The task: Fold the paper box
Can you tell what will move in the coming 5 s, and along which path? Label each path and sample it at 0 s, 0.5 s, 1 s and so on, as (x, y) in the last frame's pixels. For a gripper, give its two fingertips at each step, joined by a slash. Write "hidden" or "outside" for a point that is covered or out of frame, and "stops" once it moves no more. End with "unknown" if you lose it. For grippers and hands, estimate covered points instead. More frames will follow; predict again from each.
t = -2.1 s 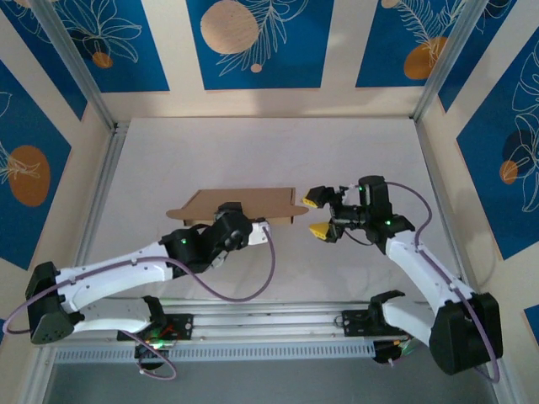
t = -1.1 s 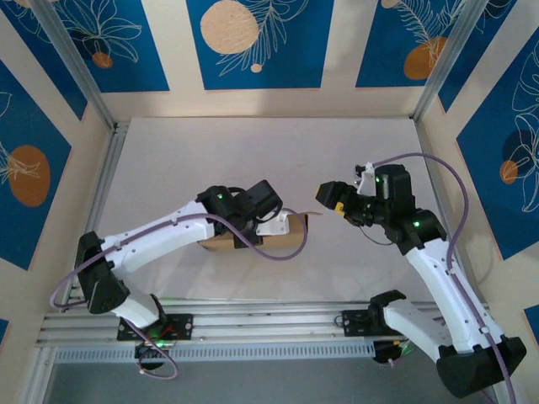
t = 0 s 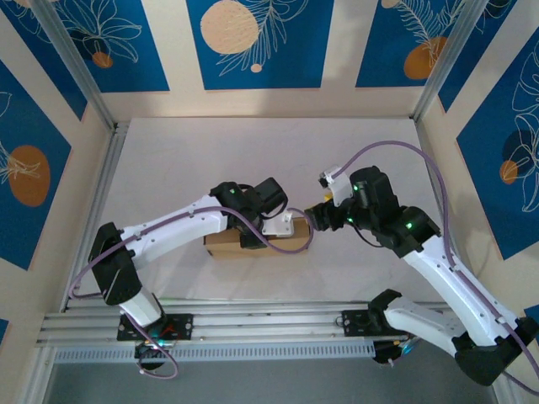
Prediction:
robot's right gripper: (307, 209)/(325, 197) (314, 211)/(330, 192) (315, 220)/(327, 199) (308, 219)/(315, 207) (308, 218)/(311, 215) (308, 215)/(314, 211) (309, 216)/(315, 212) (314, 220)/(317, 218) (311, 217)/(312, 217) (308, 214)/(309, 214) (309, 211)/(310, 211)

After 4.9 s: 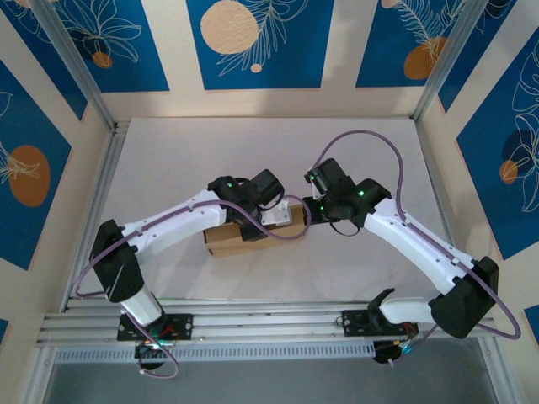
brown cardboard box: (255, 231) (258, 222) (259, 225) (258, 225) (258, 223) (257, 222) (256, 221) (255, 221) (254, 221) stops
robot's left gripper: (258, 221)/(261, 232) (252, 198)/(262, 217) (197, 198)/(217, 213) (194, 208)/(202, 213) (206, 211)/(208, 212) (206, 209)/(206, 209) (205, 207)/(205, 207) (204, 206)/(204, 206) (203, 205)/(203, 205) stops

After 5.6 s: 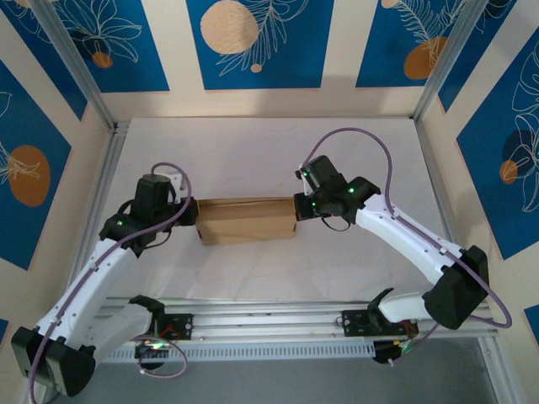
robot's right gripper: (300, 207)/(301, 207) (299, 207)/(299, 207) (298, 207)/(299, 207) (297, 208)/(298, 207) (297, 207)/(298, 207) (296, 211)/(297, 211) (296, 210)/(306, 209) (299, 199)/(315, 204) (293, 195)/(309, 216) (290, 189)/(302, 212) (289, 202)/(296, 216)

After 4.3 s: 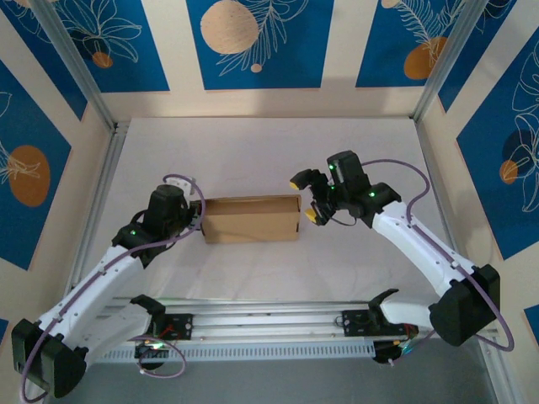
robot's left gripper: (198, 205)/(198, 205) (198, 206)/(198, 206) (190, 213)/(203, 214) (185, 206)/(207, 208) (181, 193)/(203, 188) (187, 205)/(202, 197) (188, 206)/(202, 197) (189, 198)/(199, 194) (195, 202)/(200, 199) stops
robot's right gripper: (292, 186)/(306, 210) (288, 200)/(299, 219) (289, 205)/(295, 215) (288, 203)/(294, 214) (288, 203)/(294, 214) (288, 204)/(294, 214) (289, 202)/(296, 212) (291, 200)/(298, 210) stops

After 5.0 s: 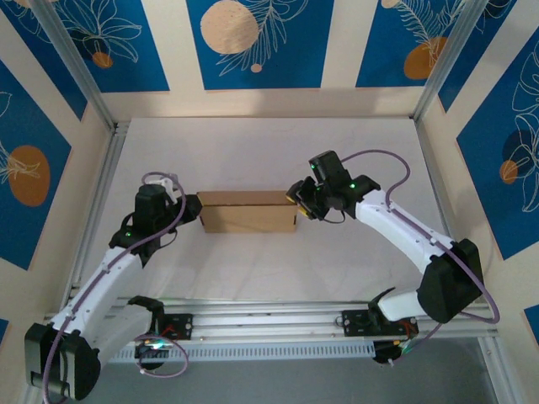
robot's left gripper: (196, 202)/(199, 201) (195, 203)/(200, 201) (194, 203)/(199, 201) (195, 202)/(199, 201) (194, 202)/(199, 201) (194, 202)/(199, 200) (194, 201)/(198, 200) (194, 201)/(198, 200) (193, 202)/(198, 200) (188, 205)/(199, 202) (185, 208)/(198, 203)
robot's right gripper: (291, 197)/(300, 207) (295, 195)/(304, 202) (301, 198)/(305, 201) (297, 192)/(302, 196) (293, 194)/(298, 198) (294, 198)/(297, 201) (295, 197)/(296, 197) (295, 195)/(296, 196) stops

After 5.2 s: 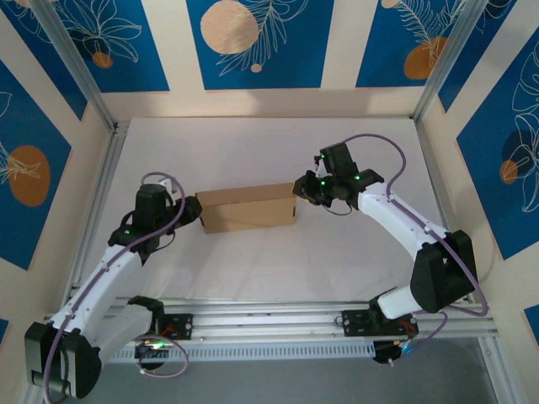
brown cardboard box: (248, 208) (252, 213) (255, 219) (259, 224) (261, 221) (264, 214) (269, 204) stops
robot's left gripper: (190, 208)/(198, 205) (191, 205)/(200, 201) (205, 214)/(208, 213) (200, 240)/(214, 237) (202, 229)/(218, 225) (215, 215)/(227, 212) (223, 205)/(234, 201) (204, 189)/(232, 184) (162, 170)/(197, 176) (160, 184)/(192, 191) (154, 199)/(184, 199)
robot's right gripper: (295, 192)/(300, 195) (296, 191)/(300, 193) (303, 205)/(306, 206) (304, 224)/(316, 226) (300, 221)/(314, 225) (301, 214)/(310, 218) (306, 206)/(315, 209) (304, 189)/(329, 199) (318, 164)/(351, 158) (316, 198)/(345, 180) (325, 184)/(354, 174)

